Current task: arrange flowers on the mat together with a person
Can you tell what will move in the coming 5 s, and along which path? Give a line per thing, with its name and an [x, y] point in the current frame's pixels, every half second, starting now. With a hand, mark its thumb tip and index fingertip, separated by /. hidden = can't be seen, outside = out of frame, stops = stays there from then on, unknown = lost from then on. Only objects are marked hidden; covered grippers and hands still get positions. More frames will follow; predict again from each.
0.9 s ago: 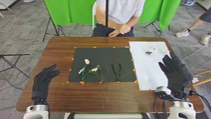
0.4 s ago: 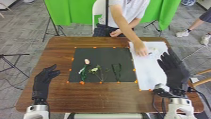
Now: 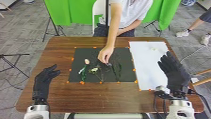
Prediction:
dark blue flower: [108, 64] [104, 67] stops
light blue flower: [166, 53] [166, 53] [166, 53] [166, 53] [166, 53] [166, 53] [166, 53] [165, 53] [161, 51] [143, 49] [121, 53]
right robot hand: [158, 62]/[164, 55] [170, 67]/[174, 63] [164, 66]/[168, 62] [162, 60]/[164, 56] [162, 57]/[166, 52] [162, 54]/[168, 47] [162, 53]/[167, 48] [164, 54]/[167, 50] [161, 52]/[163, 49] [145, 50]/[145, 47] [123, 54]/[121, 50]
human hand (person's right) on the left: [107, 63]/[105, 64] [105, 63]/[100, 63] [127, 20]/[130, 20] [113, 30]/[114, 33] stops

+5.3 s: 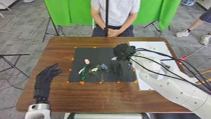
light blue flower: [115, 59] [117, 60] [118, 62] [120, 63] stops
white flower: [154, 49] [154, 49] [154, 49] hidden [154, 49] hidden [154, 49] [140, 58] [126, 68] stops
left robot hand: [61, 71]/[58, 64] [61, 71]/[58, 64] [61, 71]/[58, 64] [62, 71]/[58, 63] [62, 71]/[58, 63] [63, 70]/[60, 62] [66, 67]/[62, 60] [67, 66]/[63, 59] [66, 65]/[63, 58] [66, 63]/[63, 57] [66, 62]/[62, 55]
right robot hand: [117, 59]/[115, 55] [119, 60]/[116, 56] [120, 61]/[116, 56] [120, 57]/[117, 50] [147, 15]/[146, 4] [142, 43]/[146, 35] [147, 53]/[151, 46] [149, 57]/[154, 50] [151, 56]/[156, 49] [152, 54]/[157, 48] [152, 53]/[157, 47]
human hand (person's right) on the left: [113, 30]/[114, 33] [113, 30]/[114, 33] [113, 30]/[114, 33] [113, 30]/[114, 33] [113, 30]/[114, 33] [113, 31]/[114, 34] [140, 43]/[143, 44] [137, 57]/[141, 57] [124, 69]/[129, 66] [124, 24]/[126, 27] [112, 30]/[113, 33]
human hand (person's left) on the right: [110, 31]/[108, 35] [110, 31]/[108, 35] [110, 31]/[108, 35] [110, 31]/[108, 35] [111, 32]/[109, 36] [112, 32]/[110, 36] [111, 33]/[110, 36] [111, 33]/[110, 36] [112, 33]/[111, 35] [115, 31]/[110, 31] [110, 31]/[108, 35]

